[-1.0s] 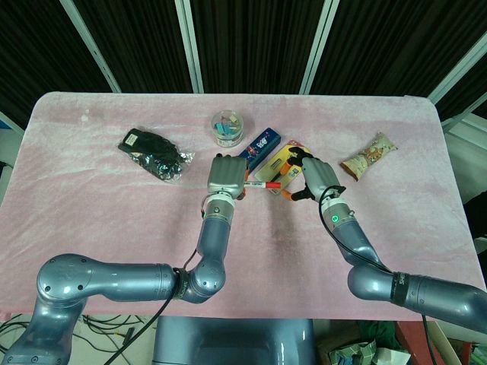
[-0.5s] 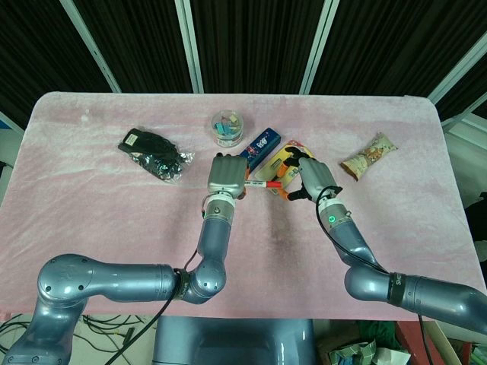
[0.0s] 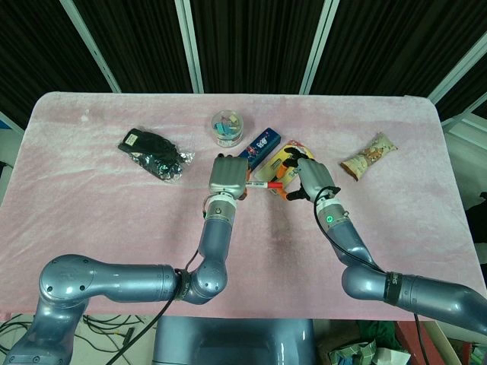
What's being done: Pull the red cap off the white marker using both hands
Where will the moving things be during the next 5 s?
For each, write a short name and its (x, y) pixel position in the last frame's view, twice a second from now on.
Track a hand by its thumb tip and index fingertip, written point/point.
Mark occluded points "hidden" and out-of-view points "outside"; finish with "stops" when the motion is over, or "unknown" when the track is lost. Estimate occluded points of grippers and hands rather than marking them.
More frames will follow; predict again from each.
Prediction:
white marker: (253, 184) (254, 184) (255, 184) (255, 184) (251, 182) (229, 187) (202, 197) (190, 200) (186, 197) stops
red marker cap: (275, 185) (275, 185) (276, 185) (278, 184) (285, 181) (297, 191) (298, 209) (290, 222) stops
left robot hand: (244, 188)/(247, 176) (245, 188)/(248, 176) (246, 188)/(249, 176) (246, 188)/(249, 176) (243, 187)/(246, 176) (221, 191)/(224, 181) (194, 204)/(198, 190) (186, 217)/(193, 186) (177, 211)/(189, 161) (132, 214)/(143, 160) (68, 254)/(68, 199)
right robot hand: (277, 189)/(277, 177) (278, 189)/(279, 181) (278, 189)/(279, 182) (279, 188)/(281, 182) (287, 186)/(288, 179) (299, 196)/(300, 188) (301, 213)/(302, 201) (299, 221)/(301, 190) (345, 204)/(357, 155) (419, 201)/(444, 149) (432, 244)/(458, 193)

